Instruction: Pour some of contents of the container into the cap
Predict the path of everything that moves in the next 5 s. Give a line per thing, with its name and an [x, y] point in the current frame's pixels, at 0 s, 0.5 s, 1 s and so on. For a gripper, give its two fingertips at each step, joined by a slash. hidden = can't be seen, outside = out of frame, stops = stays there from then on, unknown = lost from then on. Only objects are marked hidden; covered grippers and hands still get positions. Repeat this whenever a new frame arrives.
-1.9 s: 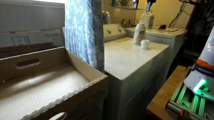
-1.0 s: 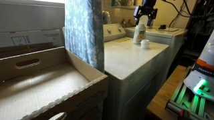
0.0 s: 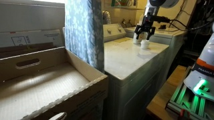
white cap: [145, 44] [145, 44] [145, 44] [145, 44] [144, 44] [141, 42] [135, 40] [131, 43] stops
gripper: [147, 40]/[138, 39] [146, 39]/[136, 38] [145, 40]/[136, 40] [144, 42]/[138, 42] [141, 42]/[140, 42] [139, 40]/[139, 40] [132, 37]/[132, 37] [129, 40]/[129, 40] [130, 42]/[127, 41] [131, 37]/[123, 35] [136, 31]/[126, 29]

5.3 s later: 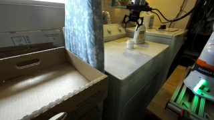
gripper: [136, 31]/[126, 29] [141, 26]/[133, 24] [143, 21]/[135, 19] [143, 20]/[135, 18] [148, 21]/[140, 18] [150, 26]/[143, 23] [149, 31]/[142, 29] [147, 33]/[141, 31] [144, 34]/[142, 33] [142, 34]/[142, 34] [142, 34]/[142, 34]

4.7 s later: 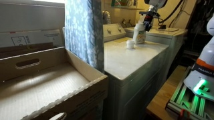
white detergent bottle: [139, 34] [139, 33] [138, 33] [137, 32] [137, 32] [136, 32] stops
gripper: [142, 34]/[142, 34] [141, 34]/[141, 34] [140, 33]/[140, 33] [138, 32]/[138, 32] [137, 32]/[137, 32] [137, 31]/[137, 31] [136, 29]/[136, 29] stops

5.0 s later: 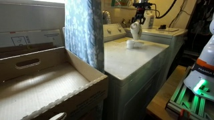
white detergent bottle: [136, 30] [135, 32] [135, 33] stops
gripper: [137, 28]/[137, 28] [136, 30]/[136, 30] [136, 31]/[136, 31] stops

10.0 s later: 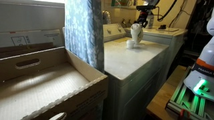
white detergent bottle: [137, 33] [136, 33] [134, 32] [133, 32] [131, 32] [130, 32] [128, 32] [127, 32] [127, 32] [128, 32] [129, 32]
gripper: [138, 30]/[138, 30] [137, 30]/[137, 30] [135, 30]/[135, 30] [133, 30]/[133, 30] [133, 30]/[133, 30] [131, 29]/[131, 29] [129, 29]/[129, 29] [127, 29]/[127, 29] [127, 29]/[127, 29] [128, 29]/[128, 29] [130, 31]/[130, 31]

